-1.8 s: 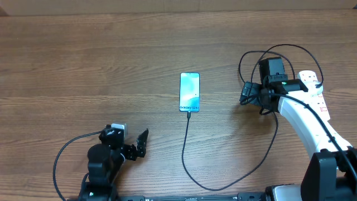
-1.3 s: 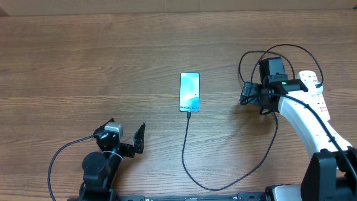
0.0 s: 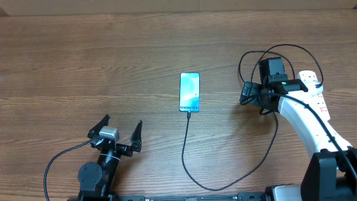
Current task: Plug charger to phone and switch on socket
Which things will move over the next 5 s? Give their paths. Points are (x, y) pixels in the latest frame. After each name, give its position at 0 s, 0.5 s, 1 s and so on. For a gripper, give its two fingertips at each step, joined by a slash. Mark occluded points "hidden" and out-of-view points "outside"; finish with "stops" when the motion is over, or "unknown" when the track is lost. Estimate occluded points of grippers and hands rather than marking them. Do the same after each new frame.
robot's right gripper: (246, 95)/(272, 103) (246, 96)/(272, 103) (246, 96)/(272, 103) (246, 95)/(272, 103) (249, 89)/(276, 97) (253, 84)/(280, 93) (253, 89)/(281, 98) (250, 99)/(277, 106) (247, 97)/(273, 103) (246, 103)/(271, 109) (245, 100)/(270, 105)

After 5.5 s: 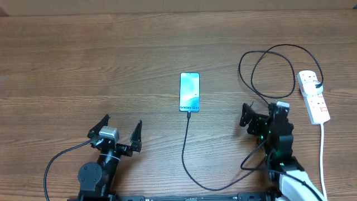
robot's right gripper: (245, 106)/(270, 111) (246, 109)/(271, 113) (245, 113)/(270, 116) (245, 116)/(270, 117) (246, 118)/(272, 117) (247, 115)/(274, 113) (250, 114)/(278, 111) stops

